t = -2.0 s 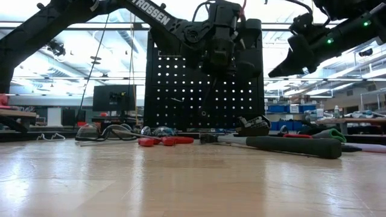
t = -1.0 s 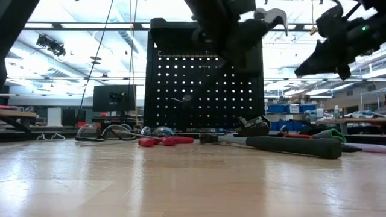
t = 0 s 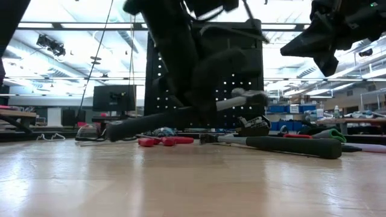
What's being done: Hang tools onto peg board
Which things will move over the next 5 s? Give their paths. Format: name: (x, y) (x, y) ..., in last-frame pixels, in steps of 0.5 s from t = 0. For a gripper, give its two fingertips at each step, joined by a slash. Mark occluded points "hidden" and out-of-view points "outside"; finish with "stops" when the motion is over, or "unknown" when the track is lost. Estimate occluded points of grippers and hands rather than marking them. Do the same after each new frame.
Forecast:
claw hammer with black grip: (187, 115) (197, 121) (206, 128) stops
robot's left gripper: (208, 121)/(214, 122) (207, 128)/(217, 129) (206, 83)/(219, 88) (217, 90)/(226, 97) (216, 64)/(221, 66) (189, 30)/(198, 34) (202, 47)/(209, 47) (181, 52)/(187, 47) (172, 73)/(177, 65) stops
robot's right gripper: (282, 52)/(282, 53) (288, 37)/(287, 39) (295, 31)/(295, 32) (278, 55)/(278, 56) (268, 56)/(268, 57) (261, 39)/(262, 40) (268, 69)/(269, 69) (255, 93)/(256, 93) (246, 114)/(248, 113) (241, 116)/(249, 109) (243, 124)/(250, 116)

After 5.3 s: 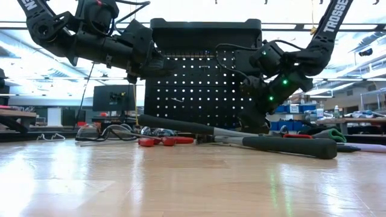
gray plastic bit holder: (253, 122) (253, 122) (253, 122) (251, 122) (250, 119) (250, 119) (250, 119) (250, 119) (248, 113) (256, 107) (290, 120)
robot's right gripper: (245, 123)/(252, 116) (245, 122)/(246, 121) (248, 119)/(248, 119) (252, 115)/(256, 111) (252, 114)/(257, 108) (251, 120)/(256, 112) (251, 121)/(256, 115) (252, 122)/(255, 118) (252, 114)/(255, 110) (262, 95)/(264, 94) (293, 123)/(298, 123)

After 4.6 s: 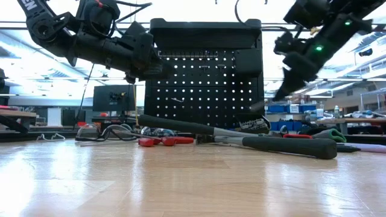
gray plastic bit holder: (259, 106) (297, 124) hidden hidden hidden hidden hidden hidden hidden hidden hidden
gray plastic bit holder: (252, 124) (252, 124) (252, 124) (252, 124) (252, 124) (251, 123) (249, 119) (249, 115) (249, 118) (251, 120) (253, 120)
robot's left gripper: (171, 76)/(176, 72) (172, 71)/(177, 66) (173, 70)/(177, 65) stops
robot's right gripper: (272, 100)/(274, 100) (289, 117)/(293, 116) (261, 106)/(265, 100) (255, 117)/(258, 110) (250, 115)/(255, 111) (255, 120)/(259, 117) (256, 129)/(259, 125) (250, 123)/(251, 122) (247, 122)/(248, 119) (239, 114)/(242, 109) (250, 122)/(253, 117)

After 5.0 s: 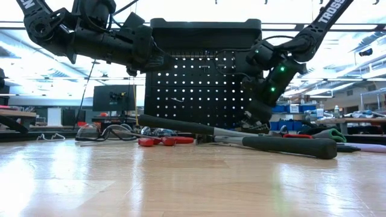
gray plastic bit holder: (253, 120) (253, 122) (253, 122) (252, 124) (252, 118) (259, 105) (288, 116) (316, 137) stops
robot's right gripper: (250, 122)/(253, 117) (245, 120)/(248, 116) (244, 120)/(246, 116) (243, 125)/(244, 123) (242, 119)/(243, 118) (243, 92)/(243, 92) (281, 117)/(281, 117) (288, 122)/(290, 122) (262, 99)/(266, 94) (255, 120)/(258, 115) (254, 130)/(257, 125)

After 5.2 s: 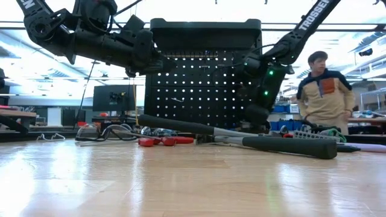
gray plastic bit holder: (255, 125) (253, 124) (250, 123) (250, 123) (250, 124) (250, 124) (263, 125) (283, 128) (304, 130) (312, 131) (312, 131)
robot's left gripper: (171, 70)/(176, 66) (171, 70)/(176, 67) (171, 71)/(176, 68) (171, 70)/(177, 66) (171, 74)/(176, 70) (170, 75)/(175, 71) (170, 77)/(175, 74) (169, 78)/(175, 74) (171, 76)/(176, 71) (174, 73)/(177, 68) (176, 67)/(179, 58)
robot's right gripper: (254, 132)/(256, 129) (252, 124)/(253, 123) (254, 101)/(254, 101) (246, 109)/(248, 106) (250, 132)/(251, 124) (251, 130)/(251, 126) (254, 114)/(254, 112) (280, 99)/(280, 99) (315, 123)/(315, 121) (302, 101)/(304, 99) (278, 97)/(282, 100)

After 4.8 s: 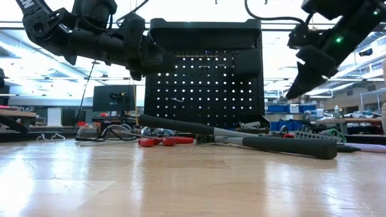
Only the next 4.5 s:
gray plastic bit holder: (256, 127) (256, 127) (256, 127) (256, 127) (256, 127) (256, 127) (256, 127) (256, 127) (255, 116) (273, 103)
robot's left gripper: (176, 68)/(179, 61) (176, 46)/(182, 35) (200, 76)/(208, 72) (200, 70)/(208, 68) (200, 71)/(208, 70) (200, 71)/(208, 70) (200, 69)/(208, 69) (200, 70)/(208, 70) stops
robot's right gripper: (289, 98)/(293, 97) (270, 107)/(275, 105) (258, 105)/(262, 102) (250, 110)/(256, 108) (244, 110)/(247, 105) (249, 118)/(251, 115) (245, 128)/(247, 125) (247, 134)/(247, 133) (249, 115)/(249, 114) (270, 91)/(270, 91)

